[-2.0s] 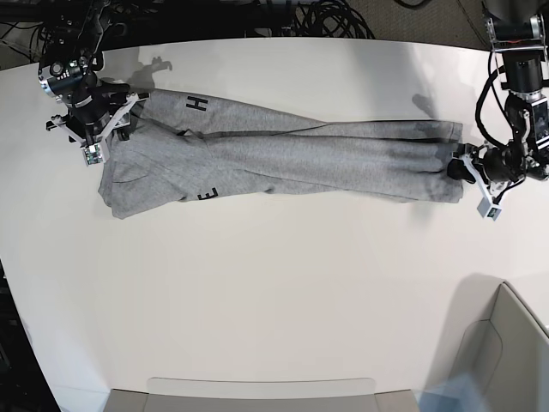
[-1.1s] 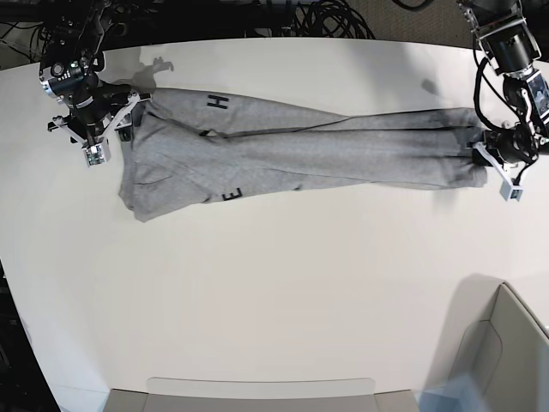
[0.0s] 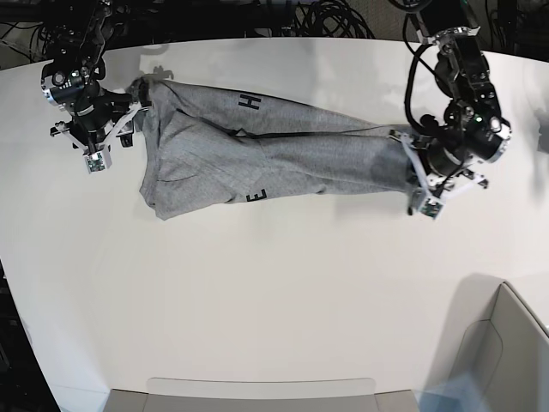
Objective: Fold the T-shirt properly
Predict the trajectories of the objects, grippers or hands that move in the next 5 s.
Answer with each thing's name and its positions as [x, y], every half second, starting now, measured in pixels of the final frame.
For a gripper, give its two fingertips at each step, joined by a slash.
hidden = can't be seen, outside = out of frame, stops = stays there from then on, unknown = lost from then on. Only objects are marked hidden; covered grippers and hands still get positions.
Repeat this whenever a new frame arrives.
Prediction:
grey T-shirt with black lettering: [273, 152] [259, 150] [259, 150] [259, 150] [259, 150] [259, 150] [259, 150] [259, 150] [260, 150] stops
robot's left gripper: [413, 174]/[410, 172] [325, 167]/[322, 164] [304, 146]/[302, 144] [299, 160]/[297, 158] [296, 182]/[283, 169] [319, 154]/[319, 154] [322, 144]/[321, 143] [320, 138]/[320, 138] [320, 138]/[319, 138] [320, 132]/[320, 132] [320, 132]/[320, 131]
robot's right gripper: [125, 144]/[106, 148] [125, 145]/[106, 148] [125, 145]/[106, 148] [125, 145]/[106, 148] [124, 149]/[106, 152] [136, 166]/[117, 168] [150, 166]/[137, 166] [151, 154]/[142, 152] [194, 158]/[184, 158] [195, 164]/[181, 165] [154, 169]/[142, 163]

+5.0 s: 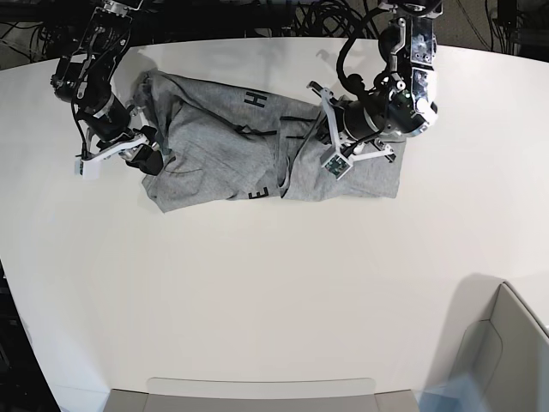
grey T-shirt with black lettering: [263, 147] [263, 147] [270, 145] [287, 146] [262, 167] [218, 179] [233, 182] [247, 184] [249, 188] [246, 193] [257, 199]
robot's left gripper: [320, 132]/[320, 131] [320, 131]/[320, 131] [320, 131]/[320, 131] [320, 131]/[320, 131] [321, 132]/[321, 132] [353, 142]/[353, 141] [405, 141]/[404, 141] [405, 151]/[405, 151] [363, 192]/[363, 192] [314, 160]/[313, 160] [312, 160]/[312, 160]
robot's right gripper: [154, 169]/[142, 163] [155, 151]/[142, 144] [184, 160]/[171, 154] [217, 160]/[205, 156] [187, 184]/[185, 182] [113, 186]/[111, 185] [175, 198]/[172, 196] [199, 211]/[195, 209] [155, 195]/[152, 194] [150, 226]/[147, 225] [232, 240]/[229, 240]

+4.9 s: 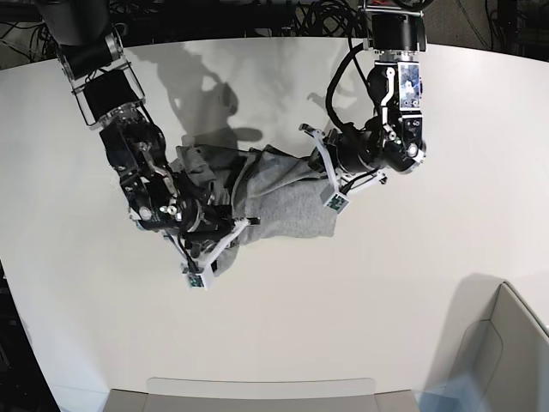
grey T-shirt with black lettering: [250, 197] [278, 203] [280, 205] [281, 205] [282, 204] [286, 203] [303, 198] [304, 196] [304, 196] [316, 206] [322, 221]
robot's left gripper: [312, 160]/[312, 160] [313, 160]/[313, 160] [354, 161]/[353, 161] [399, 149]/[398, 149] [396, 146]/[395, 146] [396, 146]/[395, 146] [397, 137]/[397, 137] [399, 141]/[399, 141] [315, 166]/[315, 166] [312, 148]/[312, 147] [358, 210]/[357, 210]
robot's right gripper: [224, 235]/[220, 235] [292, 228]/[288, 229] [302, 226]/[278, 233] [349, 219]/[326, 232] [263, 234]/[236, 240] [231, 196]/[231, 196] [322, 178]/[322, 178] [292, 253]/[291, 253] [217, 237]/[217, 237] [227, 215]/[227, 215] [286, 184]/[286, 184]

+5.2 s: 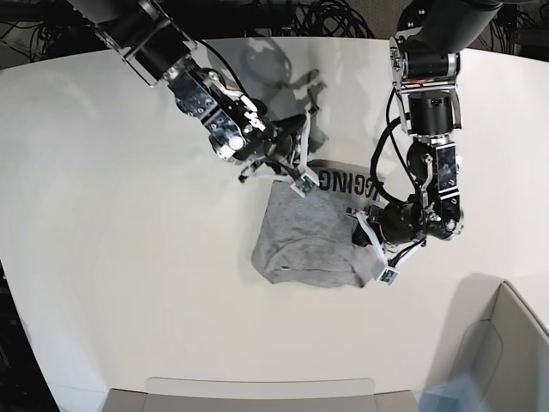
grey T-shirt with black lettering: [319, 226] [313, 225] [313, 225] [343, 231] [410, 238] [420, 235] stops
robot's left gripper: [352, 231]/[351, 231] [339, 239]/[339, 239] [280, 212]/[279, 212] [340, 213]/[339, 213] [394, 219]/[394, 219] [424, 258]/[424, 258] [445, 188]/[445, 187] [432, 88]/[431, 88] [437, 32]/[436, 32] outside outside
robot's right gripper: [296, 160]/[296, 161] [210, 194]/[210, 194] [177, 183]/[176, 183] [177, 181]/[177, 181] [178, 179]/[178, 179] [172, 209]/[171, 209] [178, 128]/[177, 128] [187, 36]/[186, 36] outside outside outside

